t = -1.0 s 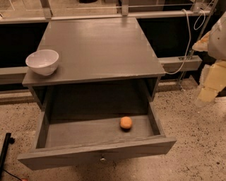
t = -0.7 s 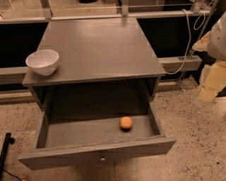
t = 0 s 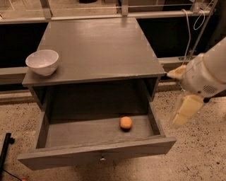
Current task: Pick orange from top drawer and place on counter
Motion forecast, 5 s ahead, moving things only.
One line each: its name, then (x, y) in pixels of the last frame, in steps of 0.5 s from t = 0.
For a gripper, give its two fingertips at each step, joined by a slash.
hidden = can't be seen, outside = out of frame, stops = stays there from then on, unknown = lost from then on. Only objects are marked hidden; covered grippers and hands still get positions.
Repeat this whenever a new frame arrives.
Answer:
orange: (126, 123) (126, 123) (126, 123) (126, 123) (126, 123) (125, 124) (125, 124) (124, 122) (124, 114) (127, 91) (131, 68)
robot gripper: (173, 127)/(167, 75) (145, 140)/(143, 99) (134, 132)/(133, 105) (128, 125)/(128, 107) (124, 128)/(125, 110) (125, 132)/(125, 115) (125, 135)/(125, 118) (123, 130)/(123, 115) (124, 122)/(124, 107) (128, 99)/(127, 84) (132, 76)/(130, 62)

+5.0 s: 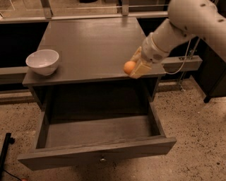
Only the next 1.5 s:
orange: (131, 68) (121, 53) (116, 56) (113, 59)
robot gripper: (132, 76)/(130, 62) (123, 62)/(121, 49) (117, 64)/(116, 51) (114, 68)/(113, 55)

